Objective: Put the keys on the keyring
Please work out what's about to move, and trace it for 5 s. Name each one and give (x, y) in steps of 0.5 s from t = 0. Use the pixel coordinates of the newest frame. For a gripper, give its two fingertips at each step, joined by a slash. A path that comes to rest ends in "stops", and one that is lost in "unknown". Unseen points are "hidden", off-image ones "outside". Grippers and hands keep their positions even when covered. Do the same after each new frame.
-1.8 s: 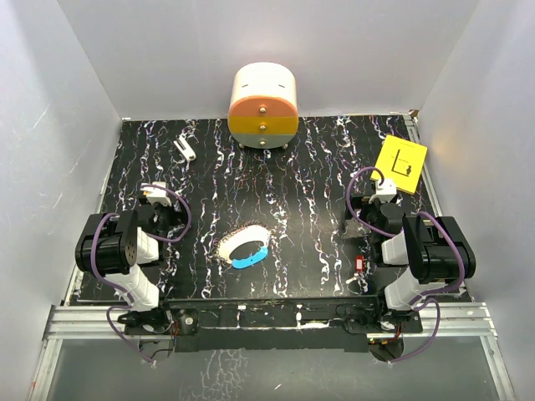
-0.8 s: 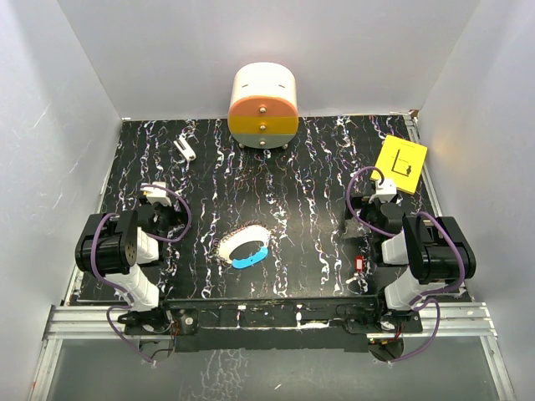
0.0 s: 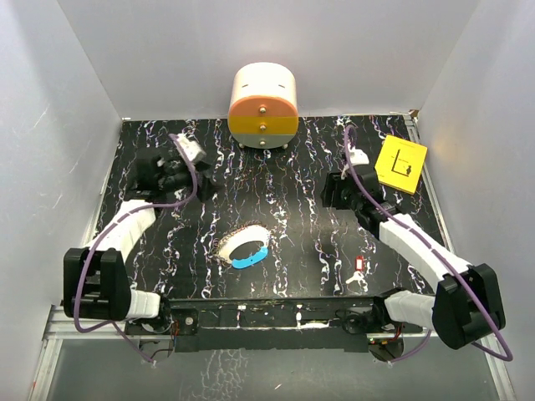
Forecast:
robot's left gripper: (211, 167)/(225, 185) (250, 206)/(255, 226) (264, 223)/(267, 246) (264, 231)/(265, 254) stops
robot's right gripper: (323, 194)/(339, 194) (349, 227)/(363, 234) (362, 247)/(376, 258) (358, 260)/(372, 272) (358, 263)/(370, 274) (359, 268)/(370, 277) (361, 272)/(367, 277) (359, 270)/(366, 275) stops

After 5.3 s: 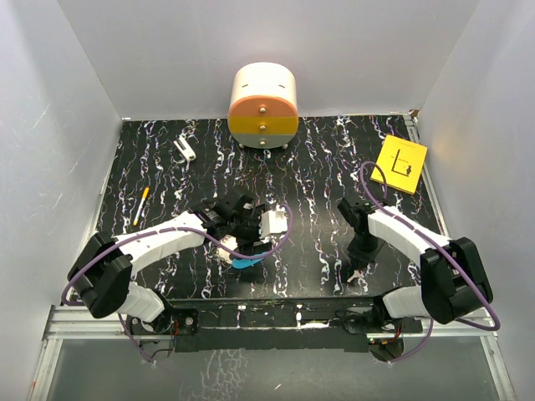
key with red tag: (358, 268) (336, 243) (324, 234) (324, 231) hidden hidden hidden hidden hidden hidden hidden
robot's left gripper: (261, 229)/(262, 252) (237, 202)/(247, 222) (236, 202)/(247, 219) (253, 227)/(258, 241) (228, 203)/(238, 216) (219, 198)/(230, 211) (208, 194)/(222, 207) (197, 188)/(215, 200) stops
robot's right gripper: (360, 267)/(362, 268) (338, 237)/(340, 238) (324, 224)/(337, 227) (312, 222)/(320, 222) (272, 252)/(281, 246) (273, 243)/(280, 235) (272, 242)/(278, 235) (269, 246)/(274, 238) (272, 252)/(277, 244) (268, 248)/(273, 241) (269, 244)/(271, 240)

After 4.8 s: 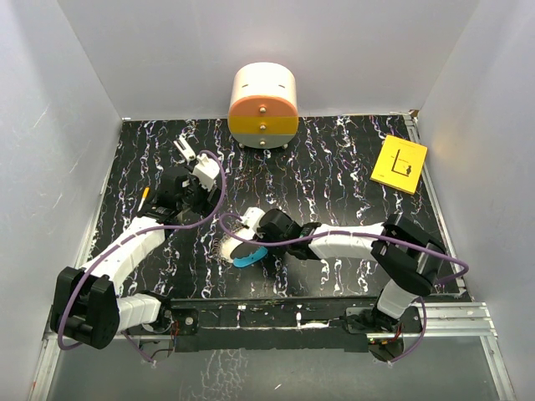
robot's left gripper: (198, 188)/(216, 201) (199, 188)/(217, 201) (202, 190)/(220, 204) (202, 191)/(220, 204) (202, 192)/(220, 205) (202, 192)/(220, 205) (203, 192)/(220, 206) (212, 201)/(226, 217) (217, 208)/(229, 226) (220, 214)/(230, 232) (222, 215)/(231, 233)
robot's right gripper: (269, 245)/(272, 241) (269, 242)/(270, 240) (267, 242)/(270, 237) (265, 241)/(268, 236) (263, 239)/(266, 235) (267, 235)/(269, 232) (273, 228)/(274, 226) (270, 235)/(271, 234) (265, 250)/(266, 249) (270, 255)/(271, 255) (270, 245)/(275, 244)

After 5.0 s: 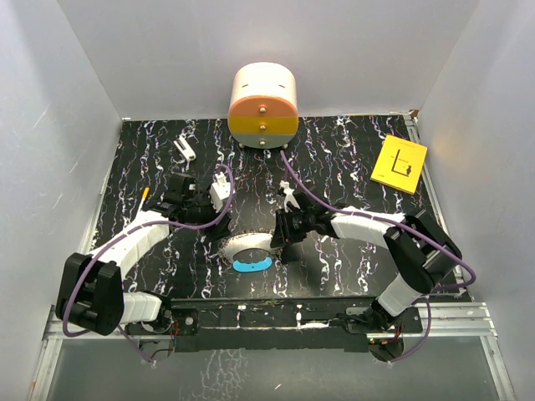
robot's right gripper: (270, 245)/(275, 244) (275, 245)/(279, 243) (271, 250)/(275, 248) (274, 251)/(278, 249) (274, 241)/(279, 239) (283, 249)/(288, 248) (280, 248)/(285, 247) (278, 249)/(282, 249) (276, 252)/(280, 251) (277, 248)/(281, 249) (279, 246)/(281, 246)

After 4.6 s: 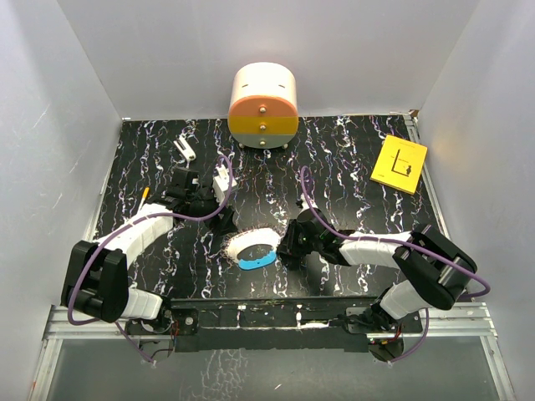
large metal keyring with blue handle: (252, 247) (251, 246) (249, 247) (247, 253) (245, 259) (245, 261) (244, 262) (244, 263) (243, 265) (244, 271) (246, 275)
robot's left gripper: (228, 213)/(238, 229) (233, 210)/(241, 226) (244, 209)/(248, 224) (251, 212)/(253, 226) (256, 221)/(257, 231) (260, 231)/(259, 240) (261, 237)/(259, 244) (261, 241)/(260, 244) (261, 242)/(260, 244) (260, 246)/(259, 248) (259, 249)/(255, 253)
robot's right gripper: (279, 248)/(281, 248) (278, 247)/(280, 247) (272, 239)/(274, 238) (269, 241)/(270, 241) (264, 241)/(265, 240) (262, 243)/(263, 242) (261, 243)/(262, 242) (260, 244)/(261, 243) (260, 245)/(261, 244) (259, 249)/(260, 248) (259, 250)/(260, 249)

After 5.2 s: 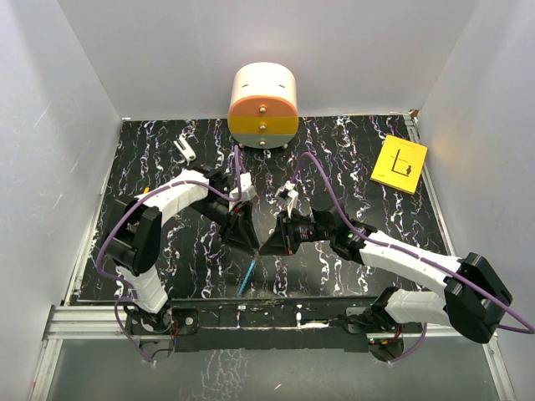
large metal keyring with blue handle: (247, 276) (247, 278) (253, 280) (255, 281) (257, 281) (260, 280) (266, 279) (260, 276) (254, 262) (253, 240) (254, 235)
robot's left gripper: (259, 249)/(255, 254) (258, 250)/(256, 252) (258, 250)/(256, 252) (259, 249)/(257, 252) (259, 250)/(258, 251) (260, 249)/(259, 250) (259, 253)/(258, 253) (257, 252)/(257, 253) (255, 238)/(254, 239) (254, 216)/(254, 217) (260, 216)/(260, 218)
robot's right gripper: (259, 250)/(260, 249) (255, 252)/(256, 251) (257, 249)/(258, 248) (258, 247)/(259, 246) (258, 246)/(259, 245) (259, 245)/(260, 244) (265, 230)/(270, 226) (273, 232)/(279, 228) (279, 229)/(290, 224) (288, 225)/(308, 221) (300, 225)/(318, 223)

